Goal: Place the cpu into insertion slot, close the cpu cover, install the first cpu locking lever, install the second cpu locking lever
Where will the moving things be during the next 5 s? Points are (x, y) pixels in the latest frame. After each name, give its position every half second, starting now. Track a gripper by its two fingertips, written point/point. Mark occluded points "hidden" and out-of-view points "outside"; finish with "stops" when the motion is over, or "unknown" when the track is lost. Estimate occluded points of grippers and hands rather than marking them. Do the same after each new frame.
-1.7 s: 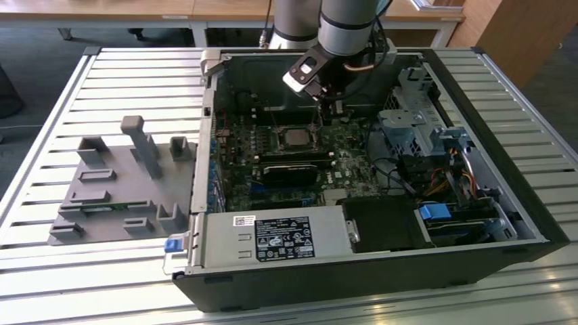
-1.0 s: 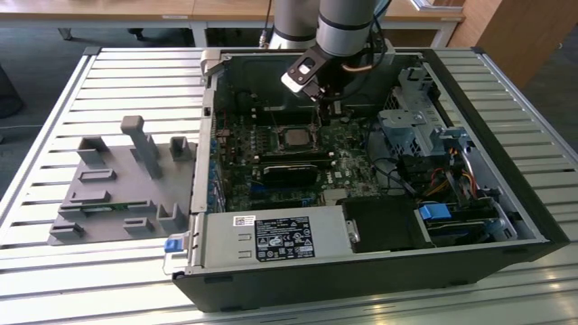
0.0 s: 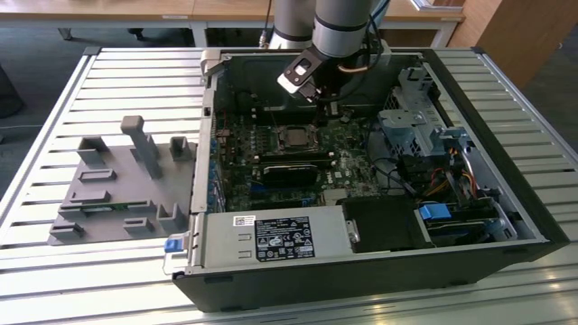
metal cpu locking lever: (313, 116) (312, 116) (311, 116) (309, 116) (307, 117) (305, 118) (304, 118) (303, 119) (302, 120) stops
gripper: (319, 130)/(319, 130) (318, 131)/(317, 131) (314, 132)/(314, 132) (311, 132)/(311, 132) (306, 133)/(306, 132) (301, 134)/(301, 134) (300, 135)/(300, 135) (298, 136)/(298, 136) (295, 137)/(294, 137) (291, 138)/(291, 137) (289, 138)/(289, 138)

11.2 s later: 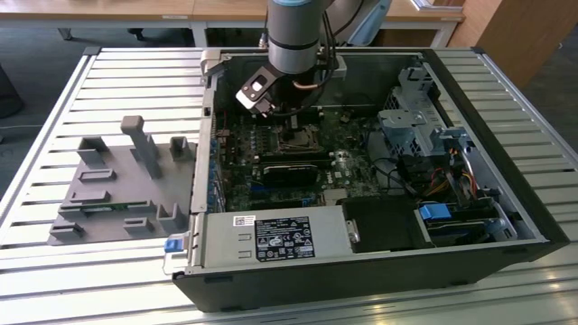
gripper: (287, 142)/(287, 142) (290, 143)/(290, 142) (290, 140)/(290, 140) (291, 138)/(291, 138) (293, 138)/(293, 138) stops

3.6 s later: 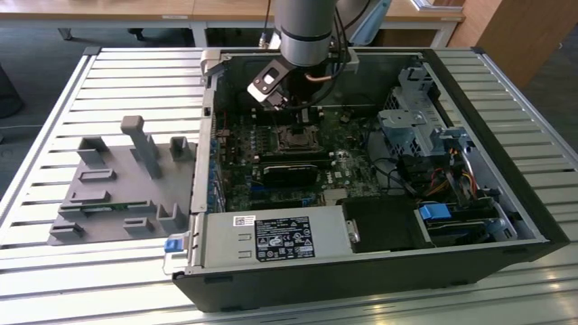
gripper: (296, 138)/(296, 137) (296, 137)/(296, 137) (296, 136)/(296, 136) (297, 135)/(297, 134) (297, 131)/(297, 131) (298, 125)/(298, 125) (299, 120)/(299, 120) stops

